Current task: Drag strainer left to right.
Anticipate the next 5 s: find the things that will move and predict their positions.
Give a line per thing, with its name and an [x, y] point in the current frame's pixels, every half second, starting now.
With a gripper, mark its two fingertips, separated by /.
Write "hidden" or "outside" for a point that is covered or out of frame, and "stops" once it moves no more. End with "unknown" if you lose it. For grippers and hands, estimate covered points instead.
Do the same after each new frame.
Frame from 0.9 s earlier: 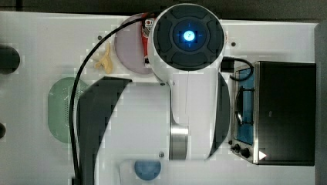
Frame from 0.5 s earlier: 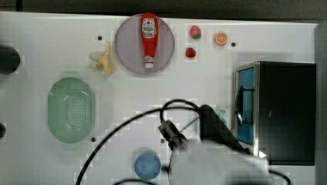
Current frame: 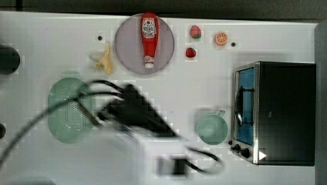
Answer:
green oval strainer: [72, 110] [72, 110] [72, 110] [72, 110] [73, 111] [77, 112] [87, 112] [109, 110] [136, 106] [157, 105] [175, 110]
gripper: [151, 143]/[123, 112] [72, 141]/[55, 118] [55, 140]/[47, 116] [76, 129]/[74, 107] [88, 129]/[89, 109] [95, 126]/[95, 106] [103, 124]/[103, 103] [125, 124]/[126, 104] [151, 117]/[153, 97] [171, 118]/[172, 98] [188, 122]/[189, 102]

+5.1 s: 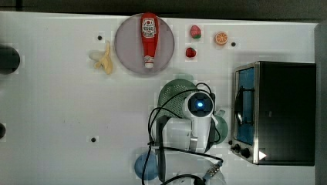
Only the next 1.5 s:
gripper: [191, 123]/[192, 103] [188, 122]/[185, 101] [191, 123]/[177, 99] [193, 139]/[169, 107]

